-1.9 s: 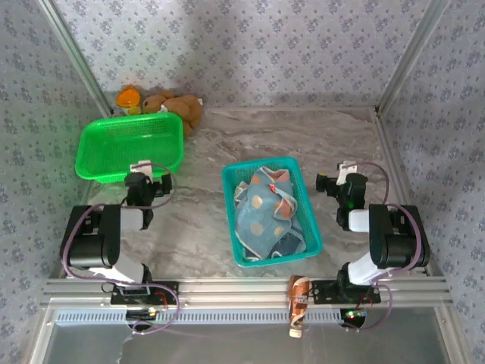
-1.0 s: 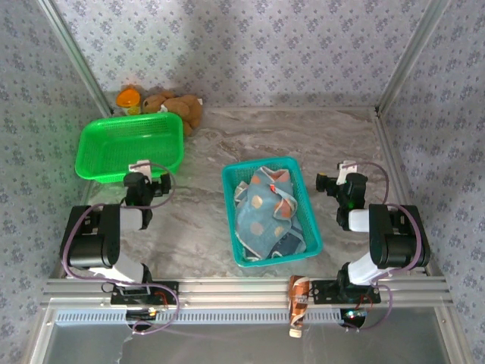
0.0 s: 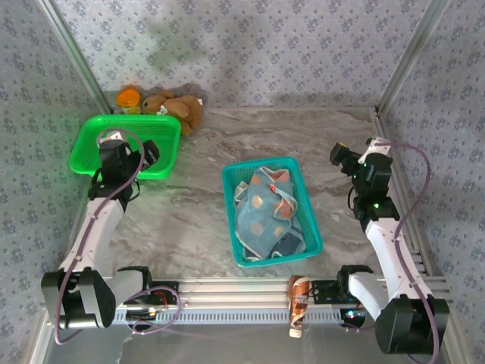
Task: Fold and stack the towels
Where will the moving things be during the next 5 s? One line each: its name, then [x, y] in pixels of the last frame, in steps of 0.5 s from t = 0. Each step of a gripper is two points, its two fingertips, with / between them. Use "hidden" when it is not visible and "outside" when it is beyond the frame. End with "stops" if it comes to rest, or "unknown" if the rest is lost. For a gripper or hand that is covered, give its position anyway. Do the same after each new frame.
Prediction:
teal plastic basket: [271, 212] [271, 212] [271, 212] [285, 184] [320, 158] [341, 146] [345, 145] [347, 144] [354, 142] [361, 140] [361, 140]
blue and orange polka-dot towel: [265, 211] [265, 211] [265, 211] [283, 180] [319, 158] [339, 147] [348, 142] [355, 139] [359, 140] stops
dark blue towel: [280, 237] [280, 237] [280, 237] [288, 208] [313, 178] [328, 163] [332, 162] [335, 161] [341, 159] [346, 157] [347, 151]
teal and cream patterned towel: [264, 206] [264, 206] [264, 206] [278, 182] [315, 157] [336, 145] [340, 144] [343, 143] [350, 141] [356, 140] [356, 140]
robot's left gripper: [125, 159]/[149, 146] [135, 179]/[158, 165] [140, 184]/[163, 171] stops
robot's right gripper: [340, 145]/[367, 155] [271, 191]/[297, 184] [256, 230]/[268, 223] [271, 188]/[284, 189] [309, 154]/[318, 162] [340, 132]/[348, 147] [319, 146]/[332, 157] [313, 149]/[326, 157] [331, 137]/[346, 146] [339, 134]/[354, 142] [342, 147]/[343, 147]

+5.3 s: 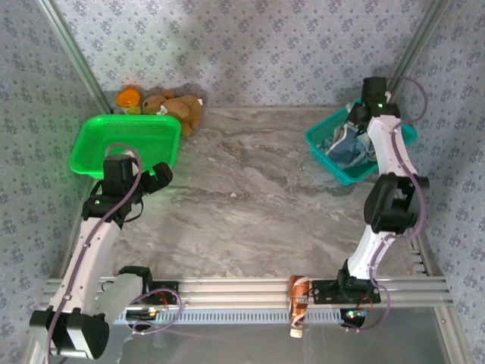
blue and orange polka-dot towel: [360, 136] [365, 140] [360, 144] [360, 142] [359, 143] [352, 144] [352, 144] [359, 142] [350, 120] [276, 126] [228, 173]
robot's right gripper: [362, 122]/[362, 122] [366, 119]/[367, 119] [347, 135]/[361, 140] [352, 139]/[357, 142] [361, 133]/[362, 133] [356, 142]/[373, 152] [352, 146]/[366, 154] [360, 144]/[361, 144] [367, 82]/[367, 82] [294, 45]/[295, 45] [246, 128]/[247, 129]

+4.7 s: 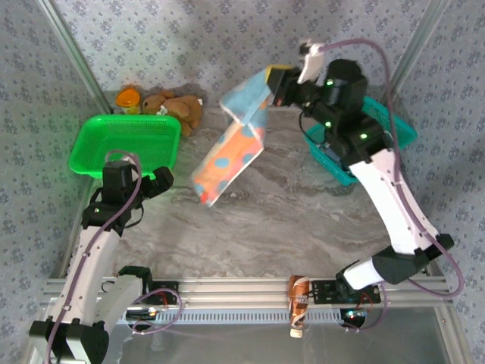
blue and orange polka-dot towel: [233, 139] [224, 196] [224, 199] [224, 199] [223, 198] [221, 198] [220, 197] [219, 197] [220, 195] [216, 201] [215, 206]
robot's left gripper: [143, 186]/[167, 174] [146, 187]/[169, 175] [167, 192]/[189, 183] [187, 195]/[205, 190] [188, 196]/[207, 191] [188, 196]/[207, 192] [187, 196]/[207, 192] [185, 197]/[205, 192] [179, 195]/[200, 190] [151, 194]/[174, 186] [163, 206]/[181, 198]
robot's right gripper: [269, 69]/[269, 69] [240, 146]/[241, 146] [216, 160]/[227, 162] [241, 173]/[244, 173] [241, 182]/[247, 181] [245, 176]/[246, 176] [239, 177]/[247, 176] [240, 184]/[243, 183] [232, 170]/[233, 170] [181, 195]/[191, 192] [208, 202]/[218, 200]

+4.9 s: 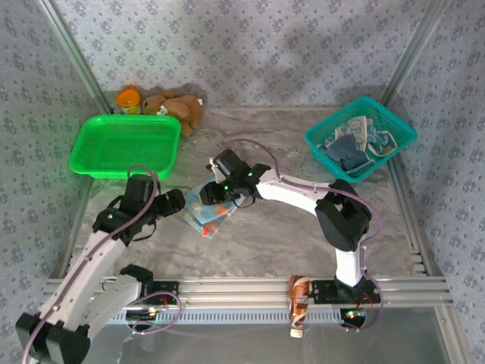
blue and orange polka-dot towel: [211, 207] [227, 201] [240, 196] [237, 198] [236, 199] [235, 199] [235, 199] [235, 199] [235, 199] [230, 198] [218, 195]
robot's left gripper: [159, 206]/[179, 198] [168, 203]/[184, 195] [187, 207]/[198, 201] [198, 196]/[207, 191] [207, 196]/[214, 193] [199, 199]/[203, 197] [191, 202]/[200, 198] [193, 202]/[203, 199] [195, 205]/[202, 203] [199, 195]/[199, 195] [191, 165]/[191, 164]
robot's right gripper: [203, 200]/[213, 198] [220, 206]/[227, 205] [247, 199]/[254, 198] [245, 202]/[252, 201] [245, 202]/[252, 201] [247, 201]/[254, 200] [247, 201]/[254, 200] [247, 201]/[254, 200] [246, 202]/[254, 201] [246, 204]/[258, 201] [236, 213]/[248, 211]

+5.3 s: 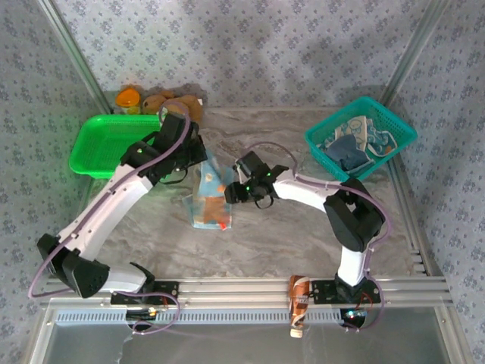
blue and orange polka-dot towel: [211, 193] [211, 191] [211, 193] [212, 192] [214, 194] [212, 194] [212, 192] [212, 191] [212, 187] [214, 181] [216, 176]
robot's left gripper: [198, 151]/[199, 151] [205, 152]/[206, 152] [231, 144]/[231, 144] [223, 147]/[223, 147] [199, 162]/[199, 162] [198, 161]/[198, 161] [204, 147]/[205, 147] [205, 146]/[205, 146] [205, 147]/[205, 147] [204, 148]/[204, 148] [188, 125]/[189, 125]
robot's right gripper: [229, 198]/[241, 196] [241, 192]/[254, 191] [229, 202]/[246, 200] [217, 188]/[235, 190] [251, 178]/[268, 181] [239, 188]/[253, 186] [231, 182]/[240, 181] [231, 185]/[241, 182] [230, 186]/[237, 184] [237, 183]/[238, 183] [256, 152]/[256, 152]

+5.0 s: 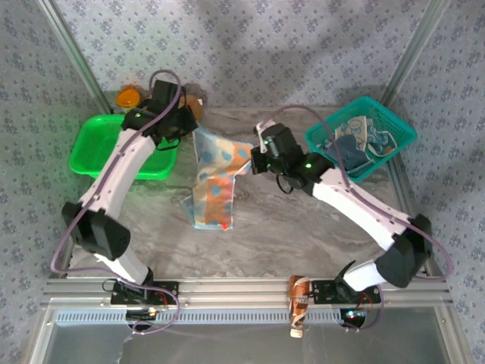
blue and orange polka-dot towel: [216, 176] [223, 153] [229, 130] [235, 137] [237, 187] [239, 186] [238, 193] [237, 196] [237, 198] stops
robot's left gripper: [189, 125]/[189, 125] [186, 95]/[187, 95] [182, 74]/[182, 74] [182, 97]/[182, 97] [188, 123]/[188, 123] [202, 126]/[202, 126] [202, 150]/[202, 150] [200, 182]/[200, 182] [201, 198]/[201, 198] [199, 208]/[199, 208] [200, 209]/[201, 209]
robot's right gripper: [255, 152]/[256, 152] [277, 106]/[278, 105] [277, 70]/[278, 70] [291, 89]/[292, 89] [289, 125]/[290, 125] [276, 124]/[277, 124] [271, 148]/[271, 148] [270, 180]/[270, 179] [271, 194]/[272, 194] [269, 206]/[269, 205] [270, 210]/[270, 210]

